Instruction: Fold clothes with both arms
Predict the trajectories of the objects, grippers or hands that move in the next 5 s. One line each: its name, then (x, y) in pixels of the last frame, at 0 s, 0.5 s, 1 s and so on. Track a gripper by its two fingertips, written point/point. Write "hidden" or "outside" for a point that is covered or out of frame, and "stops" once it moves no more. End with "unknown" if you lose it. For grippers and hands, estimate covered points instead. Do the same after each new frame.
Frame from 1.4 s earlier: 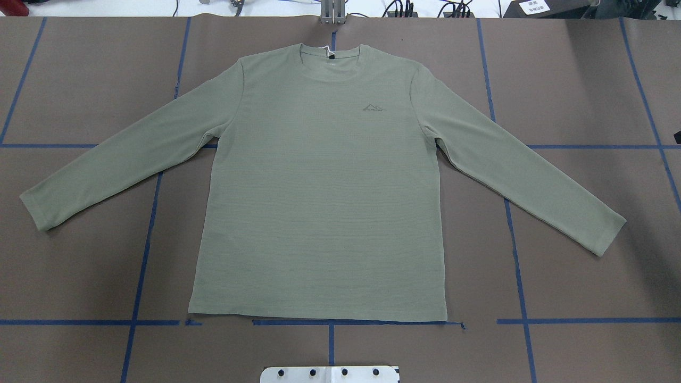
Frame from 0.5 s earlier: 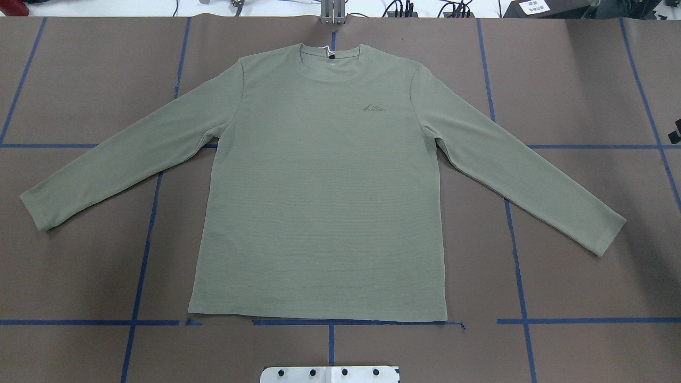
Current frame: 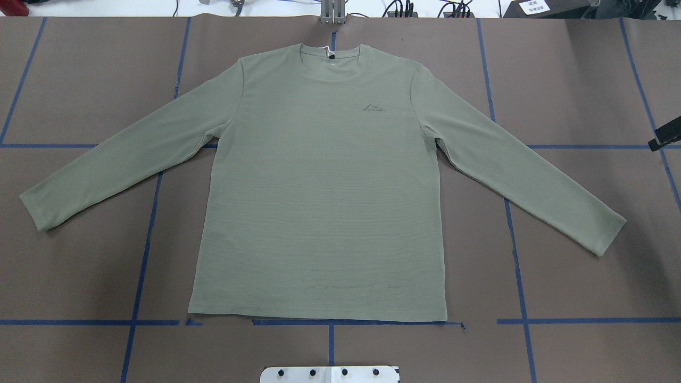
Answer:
green long-sleeve shirt: (325, 183) (325, 183) (325, 183) (325, 183) (325, 183) (325, 183) (323, 182) (313, 182) (300, 183) stops
robot's right gripper: (652, 148)/outside (626, 176)/(661, 176) (604, 203)/(639, 208) (601, 208)/(633, 216) (605, 212)/(631, 219) (614, 216)/(617, 217) (593, 203)/(594, 203) (498, 126)/(499, 126) (341, 87)/(342, 88) (231, 120)/(232, 121) (207, 119)/(217, 124)

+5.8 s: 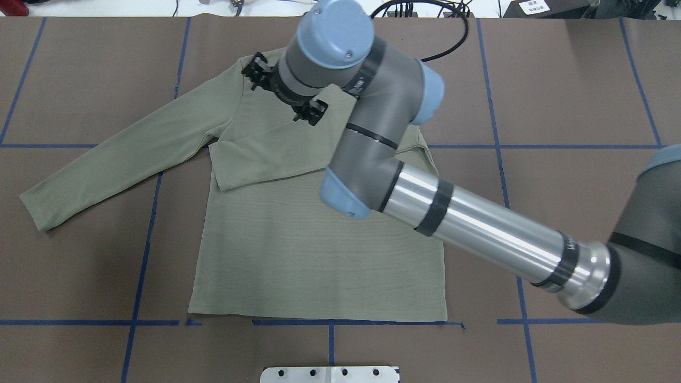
green long-sleeve shirt: (297, 185) (297, 185) (297, 185) (297, 185) (297, 185) (297, 185) (299, 185) (308, 184) (320, 186) stops
robot's left gripper: outside outside/(15, 180) (1, 185)/(27, 190) (12, 191)/(33, 196) (17, 195)/(35, 199) (27, 197)/(30, 197) (48, 190)/(48, 190) (142, 141)/(142, 141) (302, 116)/(302, 116) (419, 149)/(419, 149) (421, 157)/(432, 153)
robot's right gripper: (262, 89)/(299, 116) (389, 90)/(424, 115) (447, 99)/(481, 122) (451, 100)/(485, 122) (451, 99)/(485, 122) (452, 98)/(486, 121) (457, 98)/(492, 121) (509, 108)/(545, 126) (570, 114)/(607, 128) (585, 117)/(622, 131) (586, 116)/(623, 131)

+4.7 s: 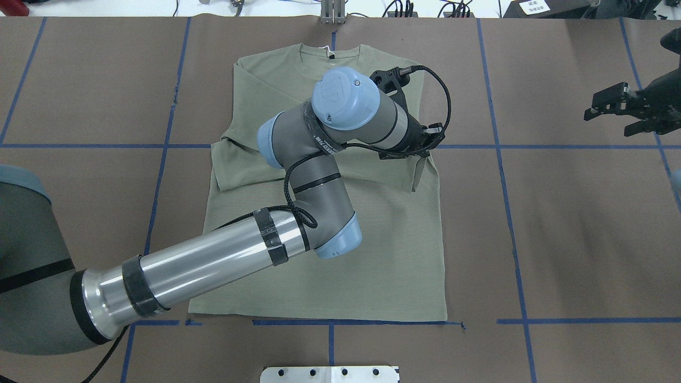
robot's left gripper: (426, 154)/(427, 153) (415, 157)/(436, 151) (368, 153)/(396, 143) (286, 169)/(309, 159) (253, 170)/(276, 159) (249, 171)/(273, 160) (249, 171)/(274, 160) (249, 171)/(274, 160) (249, 171)/(273, 160) (247, 171)/(271, 160) (187, 215)/(212, 202)
robot's right gripper: (586, 117)/(623, 132) (584, 115)/(621, 130) (516, 128)/(552, 148) (430, 205)/(464, 229) (412, 277)/(446, 303) (426, 294)/(456, 319) (430, 300)/(456, 321) (431, 304)/(455, 323) (431, 309)/(453, 326) (439, 320)/(439, 320) (436, 319)/(437, 320)

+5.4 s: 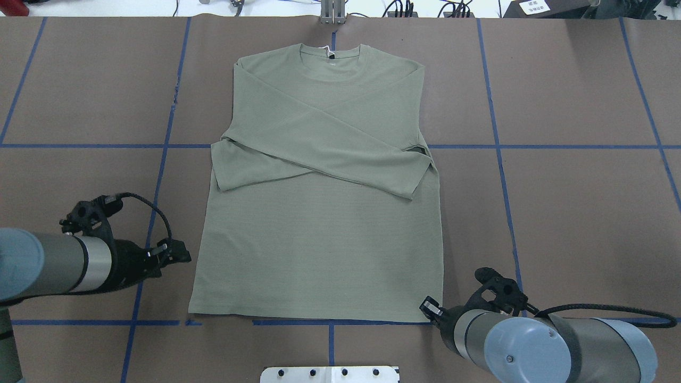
green long-sleeve shirt: (323, 188) (323, 188) (323, 188) (323, 188) (323, 188) (323, 188) (326, 191) (336, 205) (340, 208) (340, 179) (339, 144)
robot's left gripper: (163, 267)/(190, 254) (175, 317)/(203, 303) (183, 327)/(210, 313) (181, 322)/(207, 310) (184, 318)/(204, 309) (194, 309)/(195, 308) (200, 308)/(201, 308) (208, 336)/(208, 336) (217, 322)/(218, 322) (224, 207)/(225, 207) (208, 132)/(208, 131)
robot's right gripper: (435, 319)/(436, 320) (435, 318)/(436, 319) (436, 316)/(437, 316) (438, 315)/(439, 316) (439, 315)/(440, 316) (439, 310)/(440, 311) (452, 309)/(453, 309) (485, 329)/(486, 330) (490, 302)/(491, 302) (462, 193)/(463, 194) (466, 104)/(467, 104)

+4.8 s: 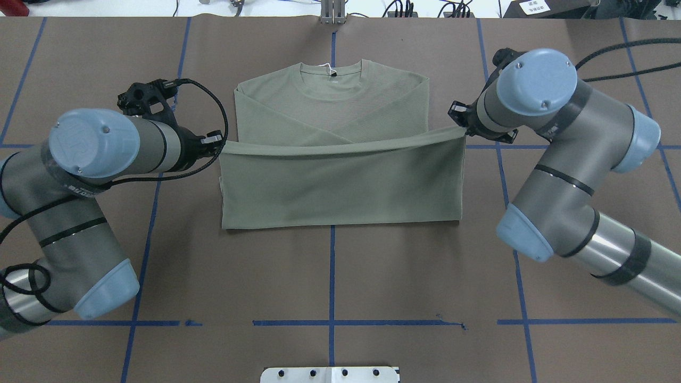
green long-sleeve shirt: (340, 148) (336, 139) (334, 135) (335, 135) (335, 135) (335, 135) (335, 135) (335, 135) (335, 136) (333, 138) (350, 161)
robot's left gripper: (212, 152)/(212, 151) (208, 112)/(208, 112) (208, 93)/(209, 93) (216, 85)/(216, 85) (214, 86)/(219, 84) (214, 86)/(228, 80) (211, 84)/(225, 79) (210, 84)/(224, 79) (209, 84)/(223, 79) (211, 85)/(225, 79) (237, 119)/(253, 113)
robot's right gripper: (468, 129)/(469, 130) (452, 89)/(453, 89) (445, 86)/(446, 87) (445, 86)/(446, 87) (444, 77)/(453, 81) (437, 85)/(457, 94) (429, 143)/(452, 160) (437, 161)/(459, 180) (439, 168)/(454, 182) (445, 180)/(446, 181) (451, 235)/(452, 236)

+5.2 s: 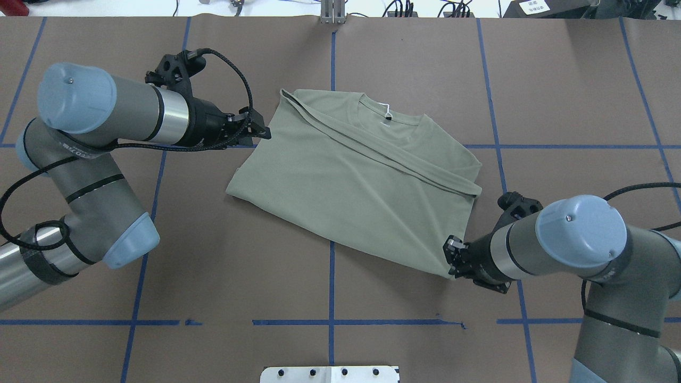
green long-sleeve shirt: (361, 177) (387, 246) (389, 254) (389, 254) (389, 254) (389, 254) (389, 254) (382, 247) (363, 229) (346, 207) (331, 183)
robot's left gripper: (252, 140)/(269, 134) (254, 169)/(279, 158) (250, 196)/(278, 181) (243, 229)/(272, 214) (247, 226)/(272, 213) (251, 221)/(272, 211) (251, 220)/(265, 213) (251, 216)/(257, 214) (242, 181)/(243, 180) (249, 95)/(250, 94) (264, 64)/(265, 63)
robot's right gripper: (452, 271)/(453, 272) (448, 378)/(452, 380) (449, 377)/outside (451, 225)/(487, 257) (452, 181)/(486, 211) (452, 179)/(487, 209) (450, 174)/(484, 205) (449, 170)/(483, 201) (449, 168)/(483, 199) (452, 163)/(485, 194) (451, 161)/(484, 192)

